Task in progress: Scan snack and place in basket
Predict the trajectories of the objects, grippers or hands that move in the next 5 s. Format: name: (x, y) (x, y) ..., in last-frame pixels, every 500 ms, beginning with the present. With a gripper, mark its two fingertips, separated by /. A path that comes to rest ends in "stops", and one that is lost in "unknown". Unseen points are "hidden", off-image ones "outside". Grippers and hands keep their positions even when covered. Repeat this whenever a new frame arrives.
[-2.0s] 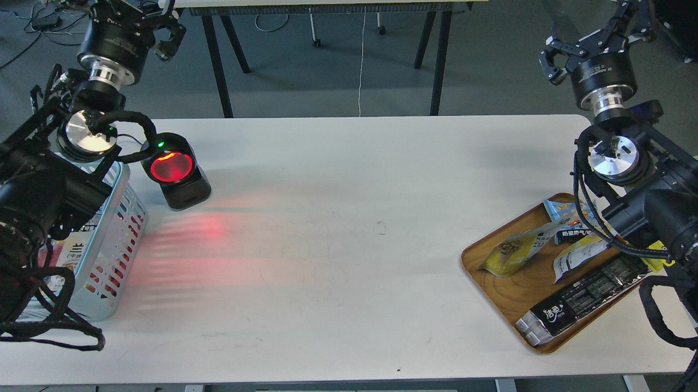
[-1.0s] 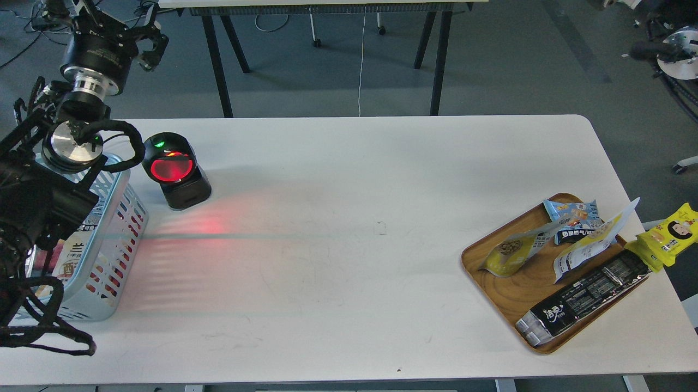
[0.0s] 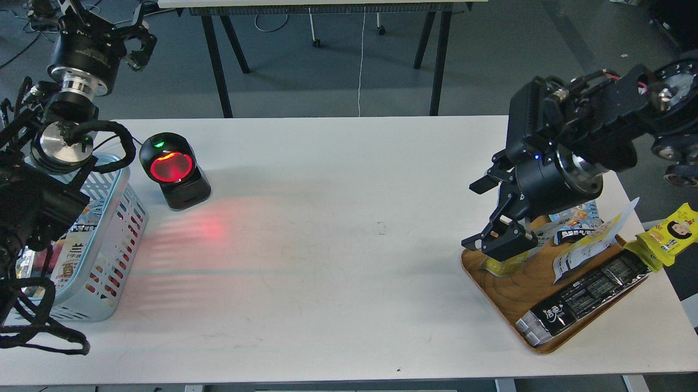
yellow and white snack pouch: (521, 247) (521, 247) (516, 245) (464, 214) (400, 204) (374, 215) (347, 226) stops
robot's left gripper: outside/(137, 12) outside/(132, 13) outside/(133, 14) outside/(127, 15) outside/(127, 16) outside/(119, 15) outside/(119, 14) outside outside outside (400, 147)/(370, 106)
robot's right gripper: (472, 240)/(479, 188) (512, 247)/(517, 210) (524, 232)/(524, 232) (510, 205)/(510, 205) (403, 185)/(403, 185) (357, 194)/(357, 194) (348, 214)/(347, 201) (319, 152)/(338, 108) outside outside outside/(570, 40)

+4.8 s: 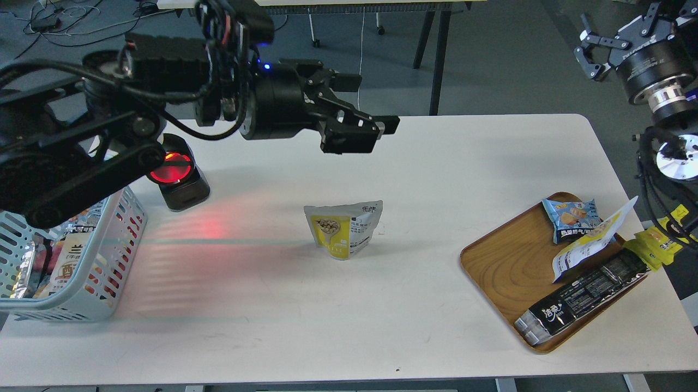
yellow and white snack pouch: (345, 228) (345, 228) (347, 228) (350, 224) (329, 211) (236, 194) (206, 191) (176, 170) (89, 129) (31, 180) (32, 229)
robot's left gripper: (390, 98)/(353, 67) (397, 201)/(376, 165) (372, 205)/(361, 186) (354, 197)/(352, 195) (345, 193)/(345, 193) (223, 153)/(223, 153) (200, 159)/(200, 159) (175, 153)/(175, 153) (78, 82)/(78, 82) outside (23, 100)/outside
robot's right gripper: outside/(588, 18) (616, 6)/(561, 47) (615, 13)/(560, 53) (619, 12)/(563, 51) (625, 12)/(569, 50) (628, 9)/(571, 47) (630, 6)/(571, 44) (631, 5)/(572, 43) (622, 4)/(564, 42) stops

